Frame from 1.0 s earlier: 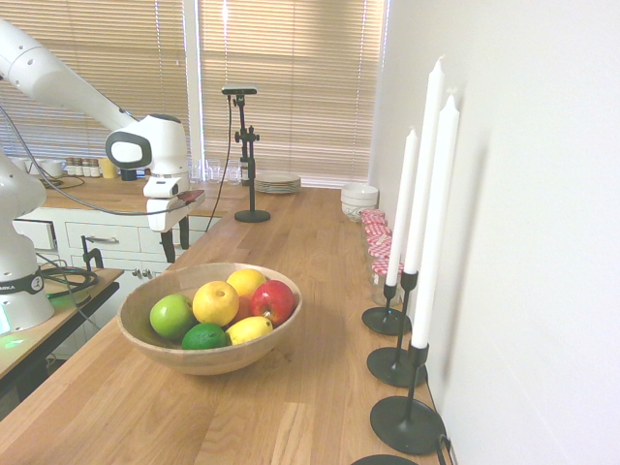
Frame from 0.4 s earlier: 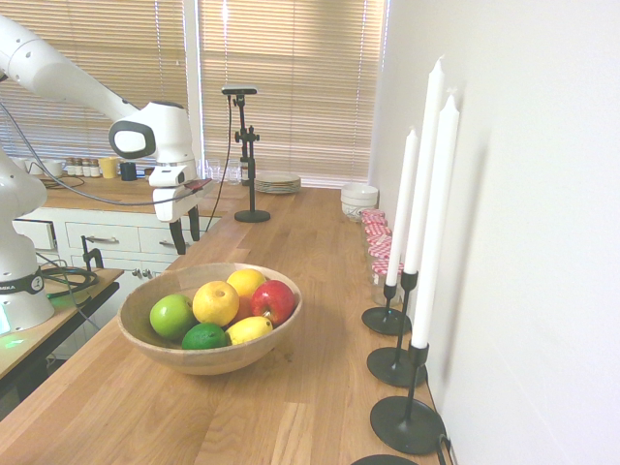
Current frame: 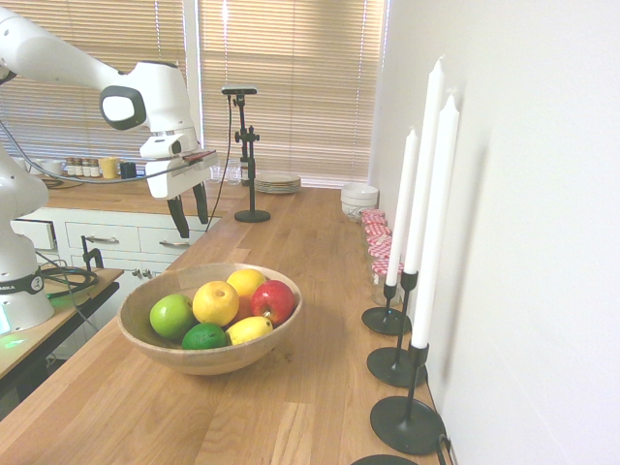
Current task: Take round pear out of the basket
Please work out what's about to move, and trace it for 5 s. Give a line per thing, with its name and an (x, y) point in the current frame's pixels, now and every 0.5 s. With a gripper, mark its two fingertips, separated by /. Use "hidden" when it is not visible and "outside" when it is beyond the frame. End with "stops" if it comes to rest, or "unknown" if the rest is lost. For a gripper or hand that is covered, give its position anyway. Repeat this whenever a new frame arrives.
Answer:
round yellow pear: (215, 303) (215, 303) (215, 303) (215, 303) (215, 303) (219, 284) (223, 264) (231, 244) (247, 220) (248, 236) (249, 258)
robot gripper: (185, 237)/(204, 223) (174, 249)/(204, 231) (181, 294)/(213, 267) (192, 315)/(223, 286) (201, 323)/(230, 294) (208, 303)/(233, 275) (214, 283)/(237, 256) (226, 260)/(244, 235) (244, 233)/(254, 213) (246, 247)/(255, 228) (246, 271)/(256, 251)

